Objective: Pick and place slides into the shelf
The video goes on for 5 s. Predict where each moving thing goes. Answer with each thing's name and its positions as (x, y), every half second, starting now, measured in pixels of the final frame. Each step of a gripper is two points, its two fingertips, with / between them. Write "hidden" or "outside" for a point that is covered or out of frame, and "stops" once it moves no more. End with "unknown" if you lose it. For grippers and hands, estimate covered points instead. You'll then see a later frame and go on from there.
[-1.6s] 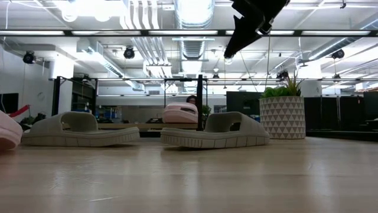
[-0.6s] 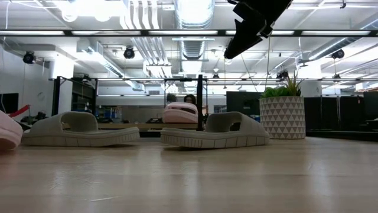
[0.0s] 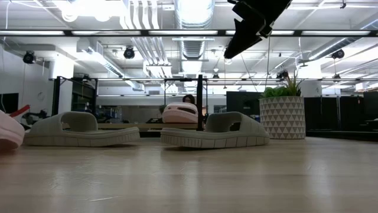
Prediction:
pink slide sandal: (8, 130) (9, 128) (12, 116) (35, 72) (103, 45) (148, 18) (169, 7) (180, 4) (184, 3) (188, 3) (194, 2)
robot's right gripper: (227, 57)/(228, 57) (227, 57)/(228, 57) (227, 56)/(228, 56) (227, 56)/(228, 56) (216, 40)/(217, 40) outside outside outside outside outside outside

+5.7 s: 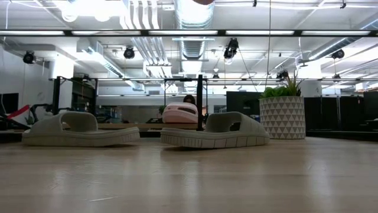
pink slide sandal: (203, 1) hidden hidden hidden hidden hidden hidden hidden hidden (232, 4) (170, 20)

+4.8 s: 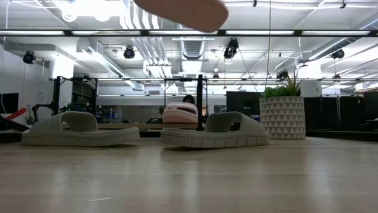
pink slide sandal: (180, 8) (155, 37) (136, 63) (141, 82) (145, 100) (147, 106) (148, 111) stops
robot's left gripper: outside (135, 15)/(136, 16) (127, 58)/(128, 59) (128, 86)/(128, 87) (145, 95)/(145, 95) (145, 99)/(145, 100) (154, 111)/(155, 116) (153, 113)/(152, 123) (149, 104)/(147, 112) (159, 58)/(151, 51) (121, 27)/(110, 7)

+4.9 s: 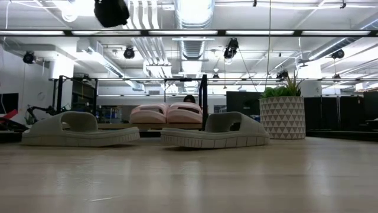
grey slide sandal: (216, 133) (216, 133) (216, 133) (216, 133) (219, 132) (221, 131) (227, 124) (228, 62) (228, 53) (217, 51) (209, 49)
robot's left gripper: (127, 20)/outside (106, 46)/(93, 30) (93, 67)/(79, 56) (93, 50)/(78, 37) (91, 46)/(78, 35) (90, 49)/(78, 39) (91, 52)/(78, 42) (116, 57)/(109, 56) (145, 30)/(139, 35) outside/(158, 6) outside
robot's right gripper: outside (238, 8)/(236, 13) (225, 38)/(227, 39) (206, 65)/(211, 64) (216, 104)/(221, 96) (231, 122)/(234, 113) (240, 116)/(240, 115) (236, 68)/(236, 68) (235, 59)/(235, 59) (230, 56)/(230, 56) (215, 51)/(215, 51)

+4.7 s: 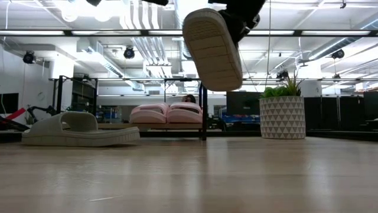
grey slide sandal: (213, 50) (206, 48) (203, 42) (204, 34) (199, 30) (197, 26) (192, 23) (184, 21) (154, 21) (127, 47) (118, 72)
robot's left gripper: outside outside outside outside outside/(179, 7) outside/(181, 5) outside outside (147, 5)/(147, 8) (118, 31)/(118, 32) (115, 57)/(115, 58)
robot's right gripper: (222, 53)/(222, 53) (211, 50)/(211, 50) (214, 49)/(214, 49) (214, 36)/(214, 36) (209, 30)/(209, 30) (208, 26)/(208, 26) (207, 24)/(207, 24) (212, 12)/(217, 11) outside outside outside

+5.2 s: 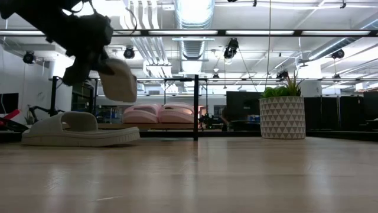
grey slide sandal: (118, 80) (116, 92) (115, 101) (113, 105) (111, 107) (110, 110) (109, 110) (109, 110) (109, 110) (106, 111) (109, 108)
robot's left gripper: (113, 67)/(113, 69) (109, 82)/(108, 84) (111, 92)/(110, 94) (113, 93)/(110, 99) (121, 93)/(115, 105) (131, 80)/(127, 91) (123, 78)/(123, 85) (122, 91)/(121, 98) (117, 94)/(116, 102) (115, 100)/(115, 101) (121, 100)/(121, 100)

